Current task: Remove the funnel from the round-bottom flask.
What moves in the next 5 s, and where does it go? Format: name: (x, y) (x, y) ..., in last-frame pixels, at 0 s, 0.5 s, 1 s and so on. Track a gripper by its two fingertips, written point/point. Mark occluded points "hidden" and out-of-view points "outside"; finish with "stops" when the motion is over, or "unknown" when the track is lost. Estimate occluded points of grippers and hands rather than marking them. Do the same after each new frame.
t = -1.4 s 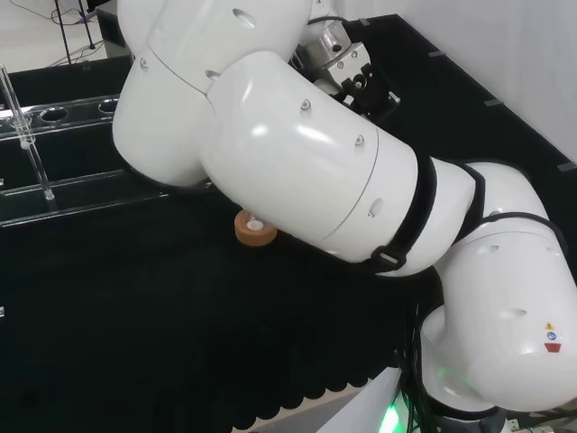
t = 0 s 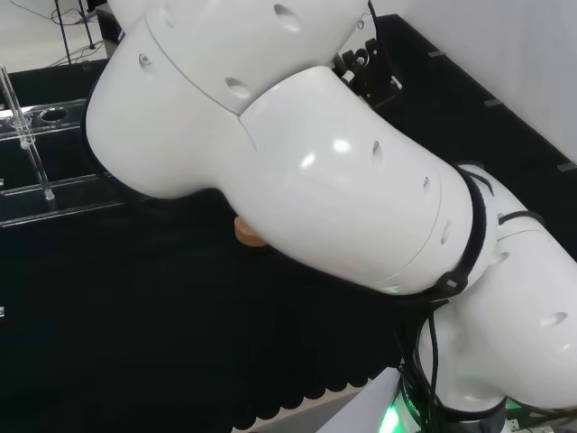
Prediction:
black two-finger gripper: (398, 105)/(363, 120) (380, 110)/(343, 124) (342, 123)/(302, 136) (305, 134)/(263, 145) (283, 145)/(239, 155) (274, 153)/(230, 164) (271, 158)/(231, 167) (265, 161)/(235, 168) (257, 153)/(238, 159) (255, 132)/(236, 137) (254, 115)/(235, 121)

